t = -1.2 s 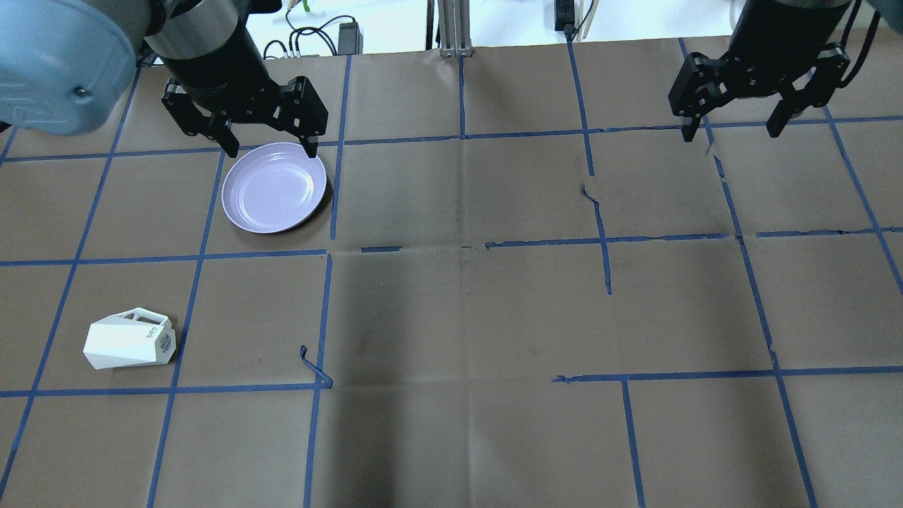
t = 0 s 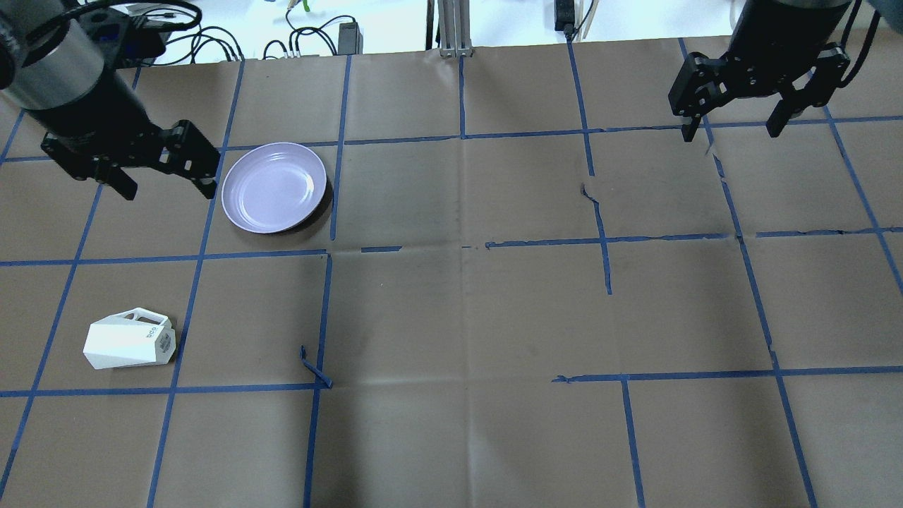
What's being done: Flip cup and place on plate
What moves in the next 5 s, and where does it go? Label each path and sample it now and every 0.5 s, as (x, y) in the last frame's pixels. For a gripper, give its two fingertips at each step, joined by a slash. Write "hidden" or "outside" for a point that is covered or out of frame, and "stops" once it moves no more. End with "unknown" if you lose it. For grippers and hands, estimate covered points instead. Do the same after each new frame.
white faceted cup: (128, 340) (128, 340) (128, 340) (128, 340) (128, 340) (128, 340) (128, 340) (128, 340) (116, 334) (92, 322) (49, 293)
robot's left gripper: (139, 194)/(211, 192) outside/(66, 240) outside outside (37, 307)/(48, 304) (87, 335)/(80, 330) (112, 341)/(96, 333) (118, 342)/(105, 336) (113, 338)/(111, 337) (80, 319)/(79, 319) (26, 282)/(26, 281)

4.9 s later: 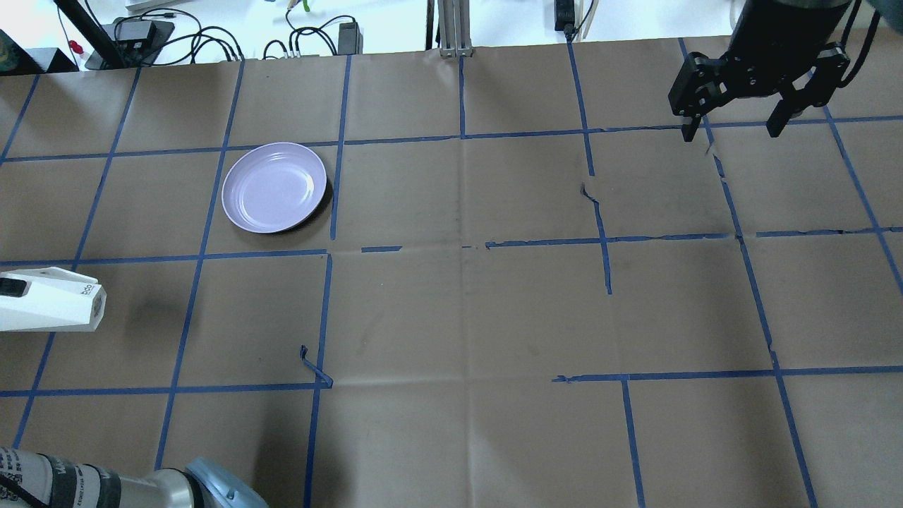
white faceted cup: (48, 301) (52, 258) (127, 180) (171, 137) (225, 113) (256, 153) (266, 171) (274, 184) stops
robot's left gripper: (31, 290)/(30, 289) (57, 229)/(58, 228) (145, 167)/(148, 167) (204, 107)/(207, 107) (249, 103)/(251, 103) (280, 151)/(282, 151) (287, 178)/(291, 179) (255, 150)/(290, 156) (199, 127)/(258, 136) (213, 139)/(287, 141) (228, 153)/(302, 151)

